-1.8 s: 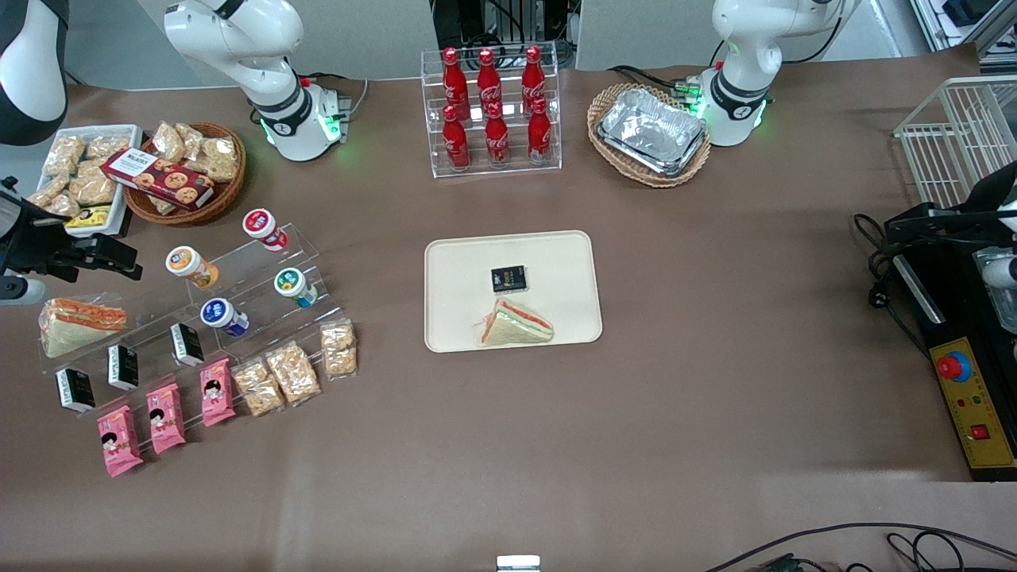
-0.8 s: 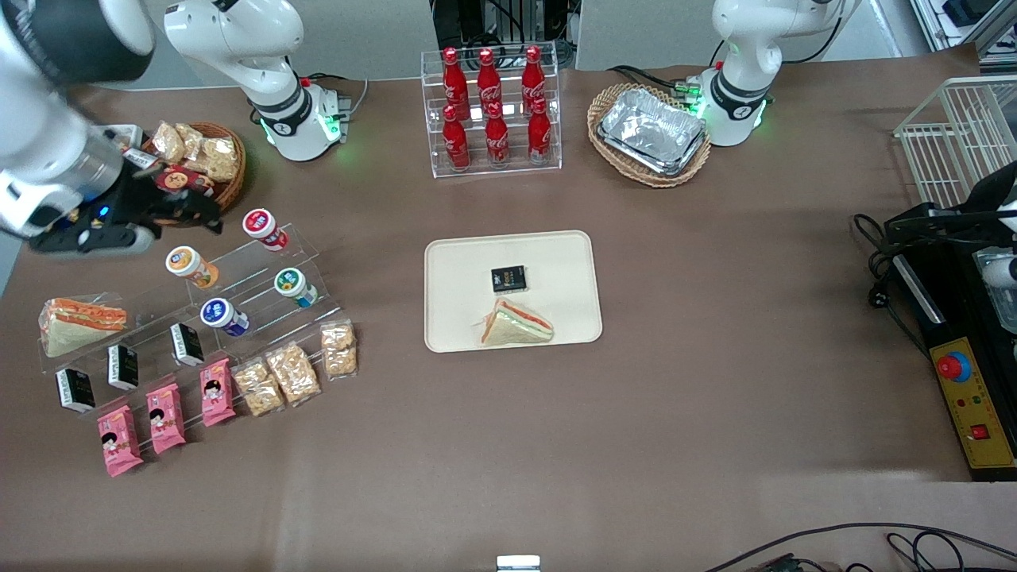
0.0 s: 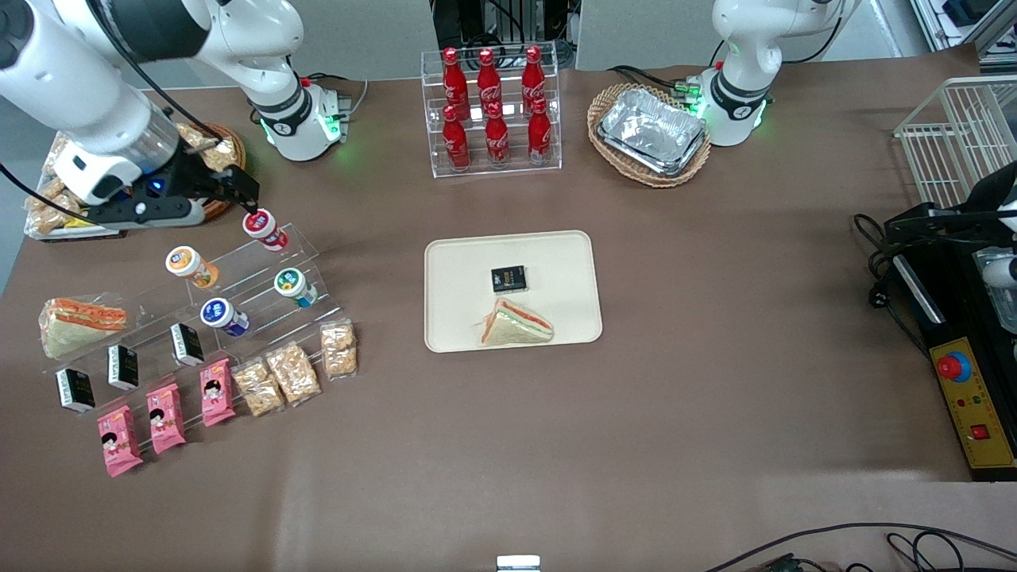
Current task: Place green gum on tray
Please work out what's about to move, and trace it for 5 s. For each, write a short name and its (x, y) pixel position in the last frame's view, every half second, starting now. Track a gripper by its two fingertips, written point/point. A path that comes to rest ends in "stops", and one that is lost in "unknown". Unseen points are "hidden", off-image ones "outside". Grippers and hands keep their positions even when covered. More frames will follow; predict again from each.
green gum bottle: (296, 286) (296, 286) (296, 286) (296, 286) (296, 286) (296, 286) (296, 286) (294, 287) (250, 267) (237, 238) (328, 224)
gripper: (201, 215)/(255, 211) (243, 249)/(292, 244) (269, 266)/(313, 262) (277, 275)/(320, 270) (281, 280)/(323, 276) (282, 282)/(321, 279) (286, 285)/(311, 282) (284, 286)/(310, 283) (233, 262)/(262, 258) (218, 230)/(250, 226) (320, 202)/(353, 203)

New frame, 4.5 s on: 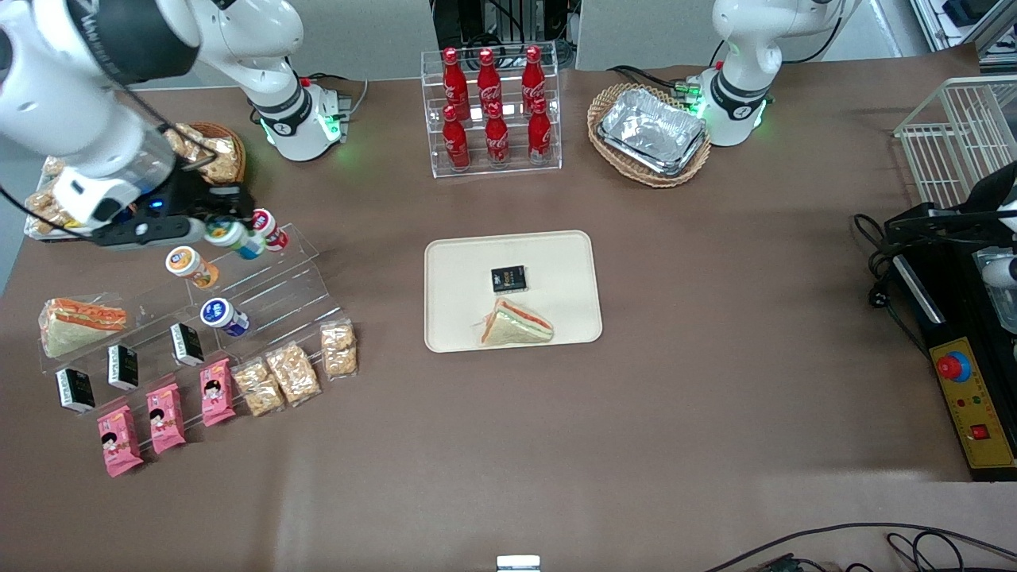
green gum bottle: (237, 237) (332, 223) (405, 234) (434, 264) (449, 276) (456, 275) stops
gripper: (221, 229)/(253, 225) (325, 202)/(357, 202) (397, 222)/(426, 224) (429, 256)/(455, 259) (437, 271)/(461, 274) (446, 268)/(470, 272) (447, 268)/(471, 272) (449, 268)/(472, 272) (450, 268)/(473, 272) (441, 267)/(480, 273) (439, 271)/(477, 277)

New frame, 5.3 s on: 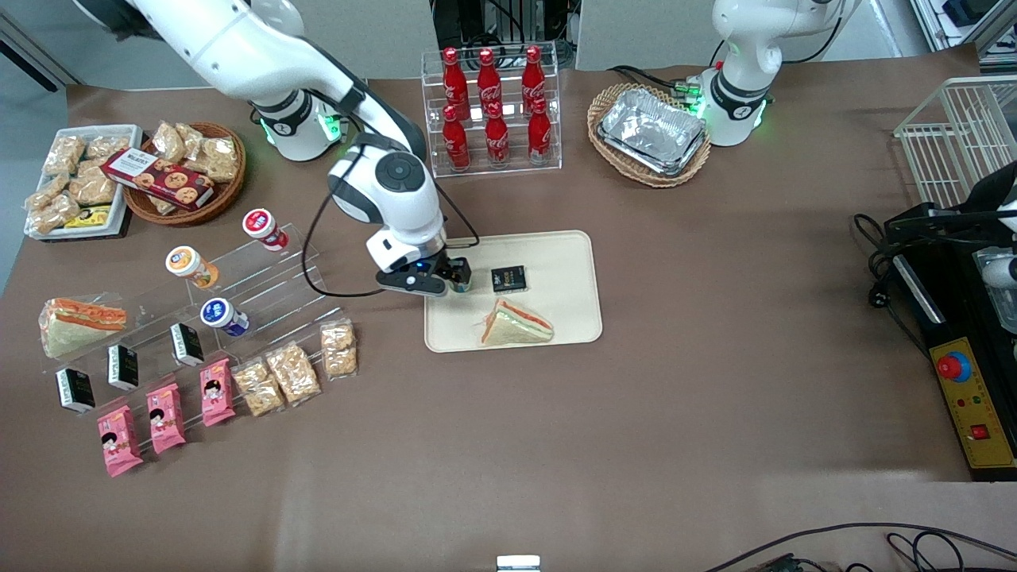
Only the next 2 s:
gripper: (418, 281)/(459, 288) (362, 262)/(409, 267) (237, 266)/(291, 270) (118, 267)/(174, 267) (93, 267)/(149, 267)

